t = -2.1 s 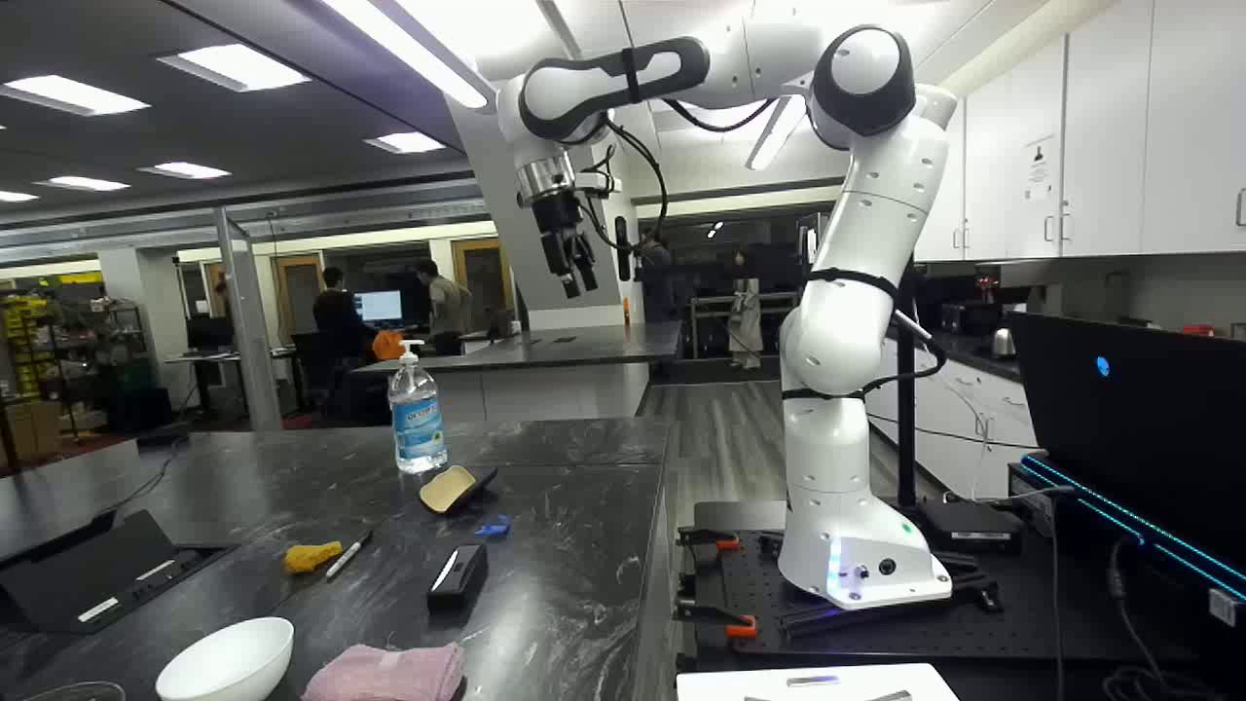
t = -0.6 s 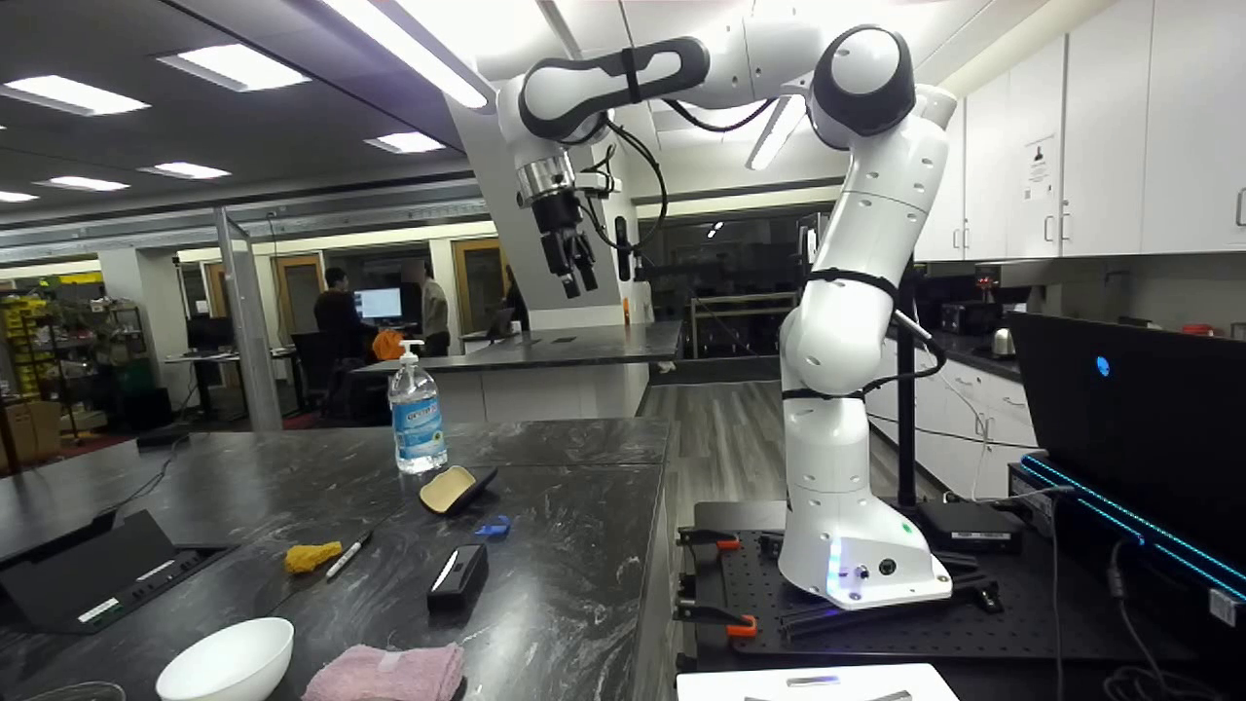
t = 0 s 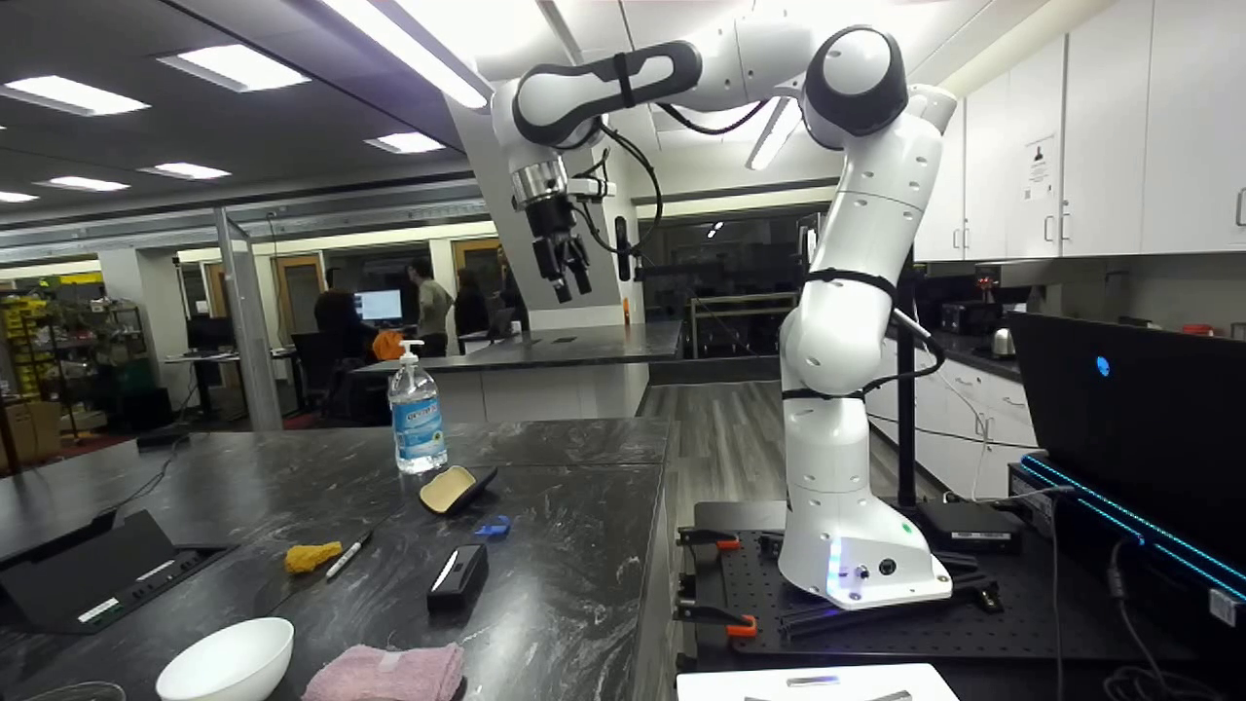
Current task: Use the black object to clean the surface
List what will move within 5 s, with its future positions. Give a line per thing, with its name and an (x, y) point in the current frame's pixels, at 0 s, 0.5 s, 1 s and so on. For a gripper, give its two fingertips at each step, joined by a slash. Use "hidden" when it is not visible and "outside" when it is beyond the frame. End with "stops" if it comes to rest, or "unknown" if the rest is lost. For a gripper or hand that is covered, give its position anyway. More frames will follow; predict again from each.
gripper: (583, 294)/(565, 302) (548, 316)/(529, 327) (494, 343)/(479, 354) (440, 378)/(431, 385) (393, 438)/(405, 439) (357, 450)/(395, 440) (367, 454)/(419, 437) (388, 460)/(435, 458) (444, 465)/(489, 471) (476, 479)/(525, 481) (478, 479)/(527, 480)

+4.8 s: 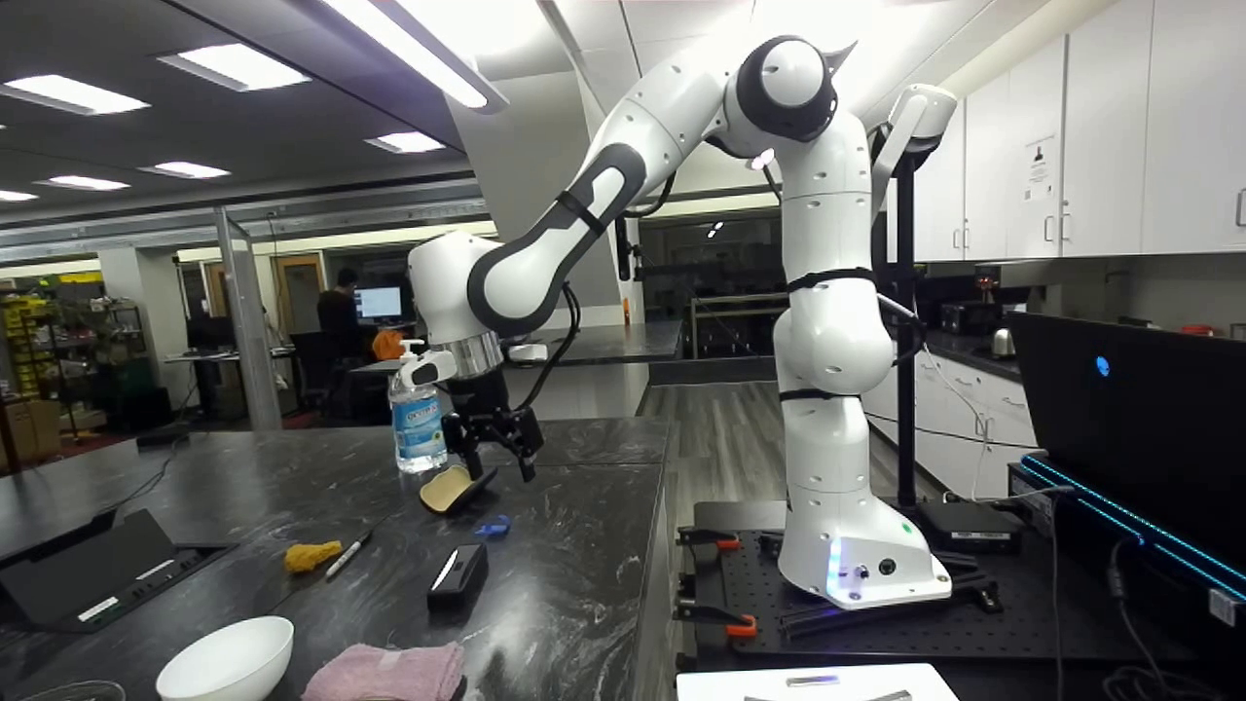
gripper: (478, 477)/(527, 479) (468, 482)/(519, 485) (444, 502)/(499, 505) (438, 531)/(494, 527) (434, 542)/(490, 537) (438, 551)/(494, 544) (441, 555)/(496, 550) (437, 565)/(491, 561) (444, 572)/(475, 571) stops

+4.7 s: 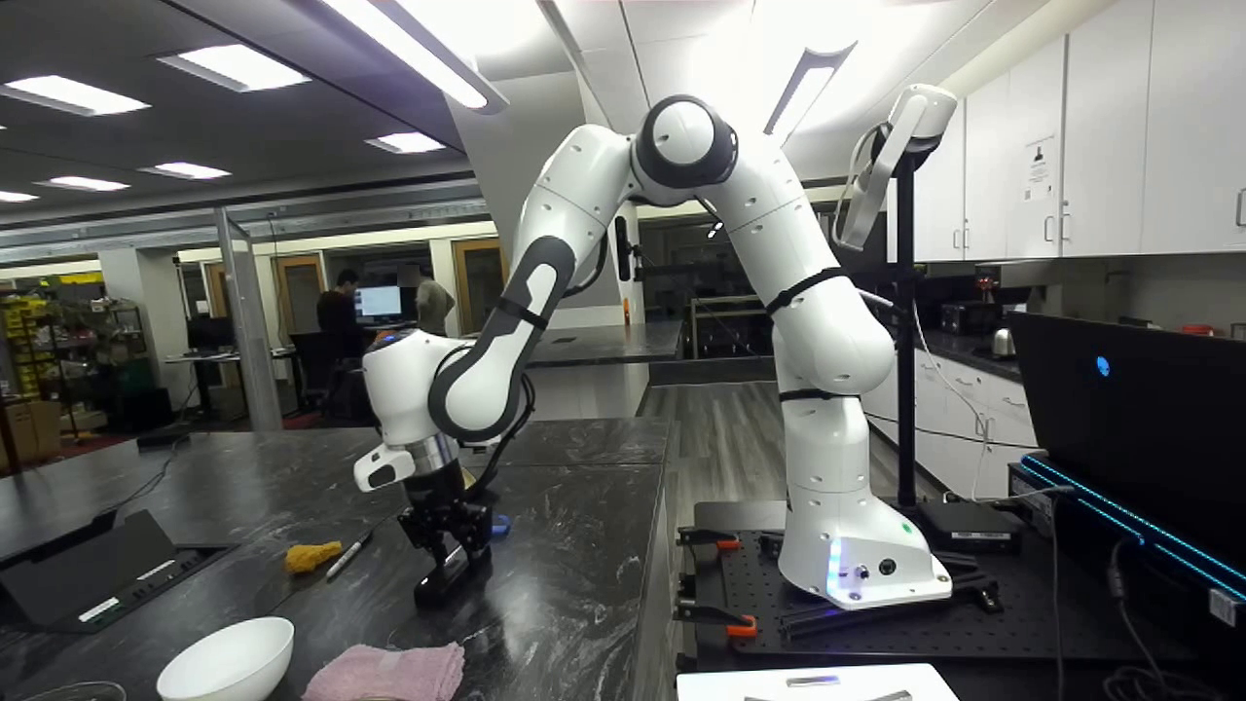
black rectangular eraser: (452, 576) (447, 573) (442, 571) (463, 571) (477, 570) (484, 561) (473, 564) (437, 573) (403, 580) (394, 582) (427, 574)
gripper: (445, 568)/(475, 568) (440, 569)/(471, 570) (432, 564)/(466, 563) (454, 564)/(486, 562) (474, 564)/(505, 561) (475, 552)/(505, 551) (472, 554)/(501, 556) (433, 565)/(458, 572) (397, 569)/(419, 578) (390, 570)/(412, 579) (421, 568)/(444, 575)

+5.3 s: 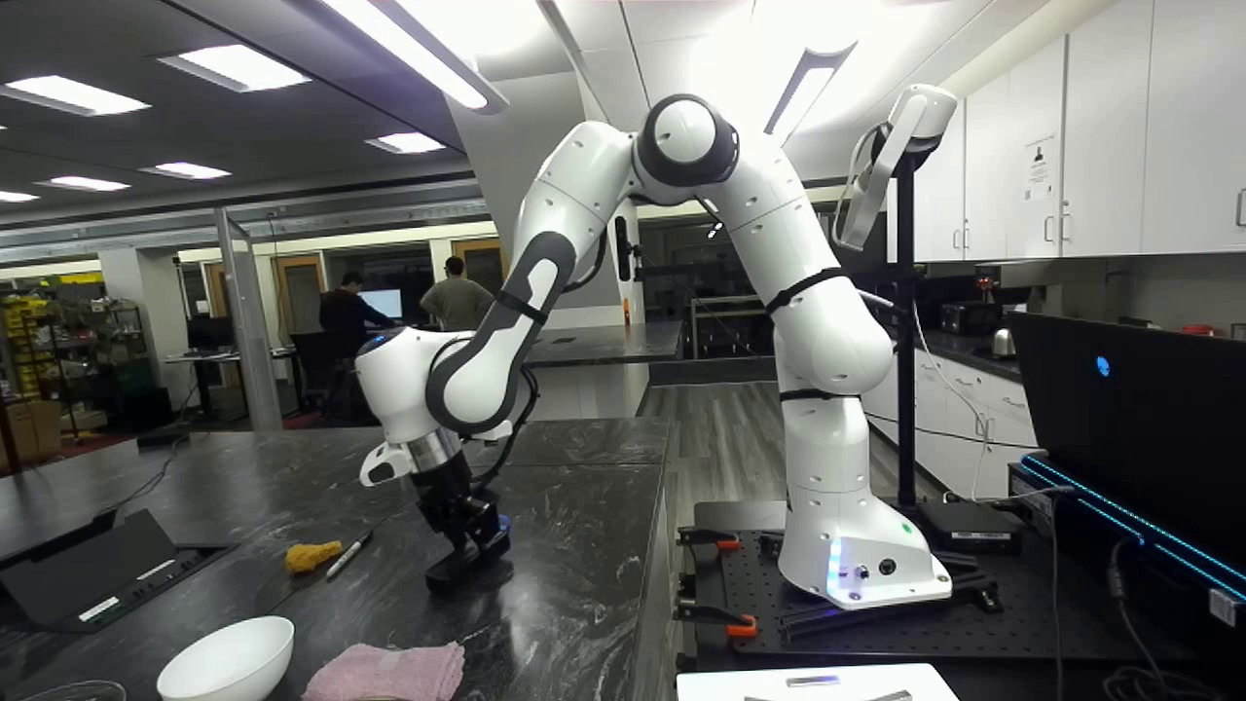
black rectangular eraser: (469, 561) (465, 571) (461, 580) (453, 589) (431, 595) (409, 598) (392, 591) (389, 590) (404, 600) (445, 609) (473, 606)
gripper: (463, 553)/(487, 558) (494, 535)/(518, 539) (468, 550)/(494, 555) (447, 580)/(474, 586) (430, 590)/(459, 596) (405, 586)/(431, 594) (391, 580)/(414, 588) (389, 579)/(412, 587) (397, 592)/(425, 596) (439, 602)/(473, 598) (468, 594)/(503, 587)

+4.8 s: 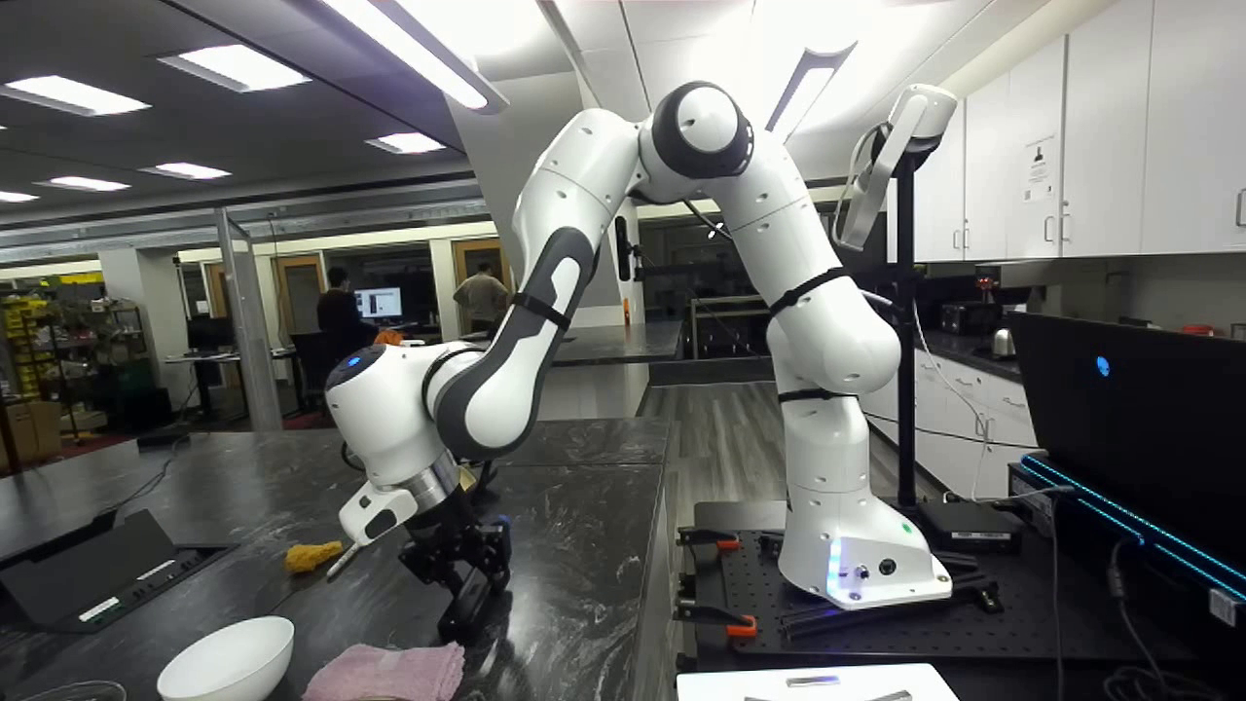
black rectangular eraser: (471, 606) (475, 606) (437, 599) (405, 588) (388, 575) (378, 570) (372, 567) (368, 566) (364, 571) (364, 591) (365, 601)
gripper: (462, 596)/(497, 590) (465, 596)/(500, 589) (435, 595)/(467, 596) (400, 578)/(424, 585) (391, 564)/(406, 574) (387, 558)/(393, 571) (387, 558)/(381, 571) (389, 549)/(383, 564) (373, 556)/(380, 574) (369, 576)/(386, 591) (368, 591)/(388, 603)

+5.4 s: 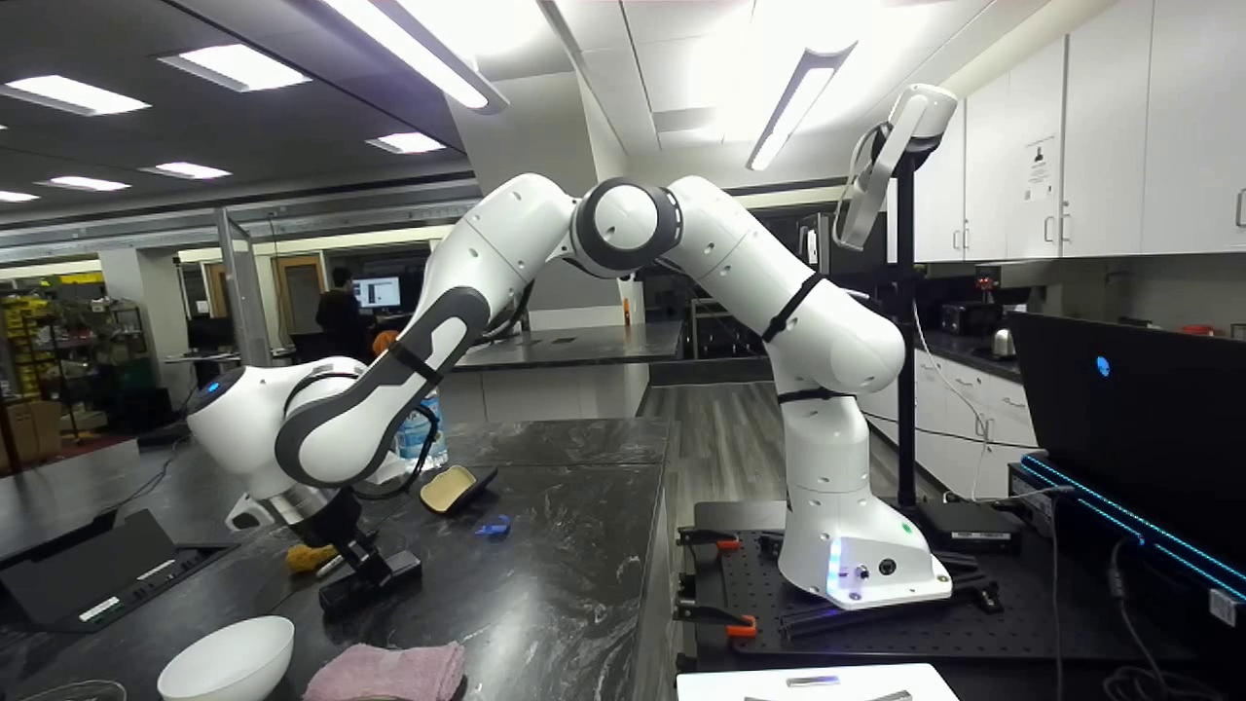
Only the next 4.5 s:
black rectangular eraser: (370, 582) (388, 557) (385, 542) (378, 563) (362, 590) (361, 604) (360, 617) stops
gripper: (375, 573)/(390, 588) (396, 544)/(402, 561) (398, 529)/(396, 544) (390, 552)/(391, 569) (369, 579)/(378, 596) (364, 607)/(382, 620) (371, 597)/(396, 616) (371, 597)/(397, 615) (362, 595)/(393, 617) (333, 574)/(361, 599)

